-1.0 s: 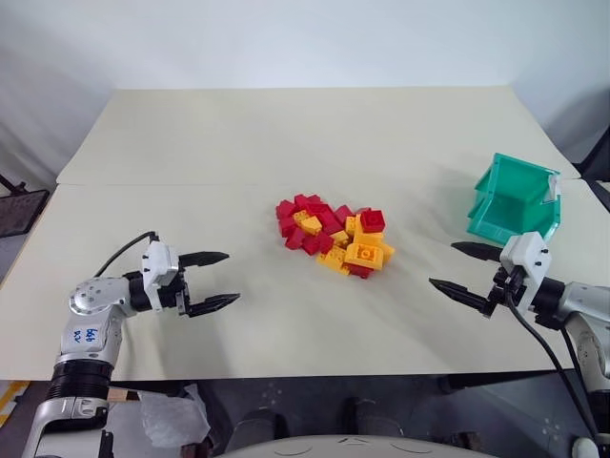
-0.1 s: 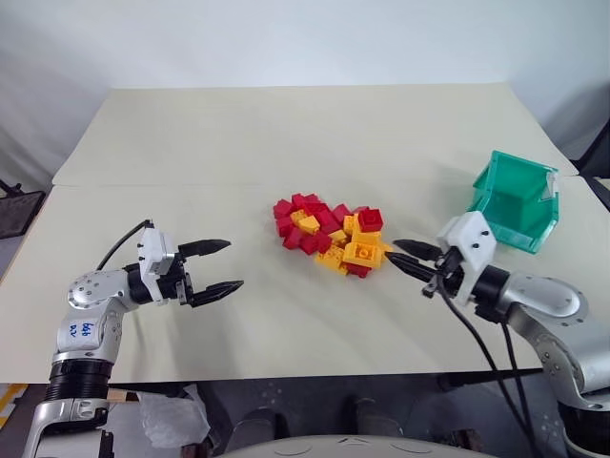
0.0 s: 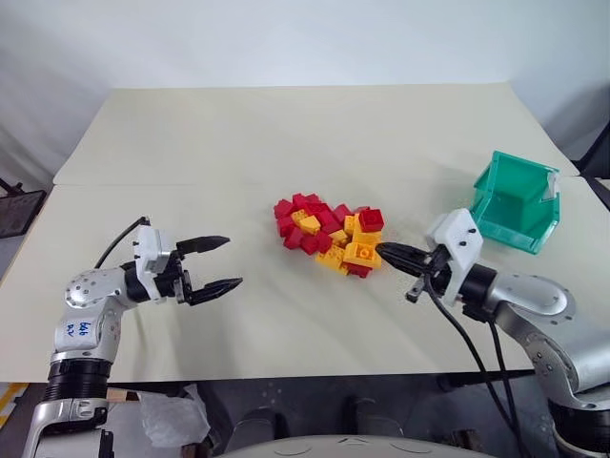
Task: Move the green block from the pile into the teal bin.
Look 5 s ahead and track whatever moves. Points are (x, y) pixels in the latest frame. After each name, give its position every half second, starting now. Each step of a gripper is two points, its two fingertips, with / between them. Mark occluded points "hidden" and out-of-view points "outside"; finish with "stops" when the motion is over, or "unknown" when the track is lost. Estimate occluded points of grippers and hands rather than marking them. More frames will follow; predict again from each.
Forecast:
small red block: (371, 220) hidden hidden (420, 184) (418, 184) (420, 184) (421, 184) (420, 184) (412, 182) stops
upside-down yellow block: (362, 254) (360, 254) (358, 254) hidden (399, 261) (403, 261) (404, 261) (403, 260) stops
yellow block: (367, 235) hidden hidden (421, 237) hidden hidden hidden (421, 237) (414, 235) stops
left gripper: (231, 239)/(243, 280) (232, 244)/(244, 285) (233, 247)/(245, 288) (235, 241)/(248, 283) (234, 239)/(247, 281) (254, 234)/(263, 279) (270, 232)/(276, 279) (272, 237)/(279, 283) (271, 234)/(279, 281) stops
right gripper: (376, 245)/(376, 249) (369, 234)/(368, 237) (355, 222)/(355, 226) (329, 240)/(329, 244) (376, 238)/(376, 241) (363, 223)/(362, 231) (359, 236)/(356, 259) (360, 232)/(356, 253) (353, 230)/(348, 250) stops

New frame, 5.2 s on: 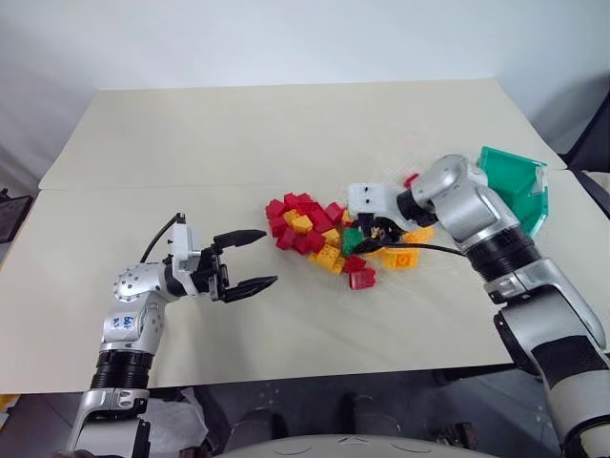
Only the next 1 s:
green block: (353, 240) (461, 192) (537, 164)
left gripper: (267, 233)/(278, 278) (288, 213)/(299, 256) (303, 198)/(315, 240)
right gripper: (354, 226)/(352, 252) (457, 181)/(446, 202) (530, 156)/(514, 173)

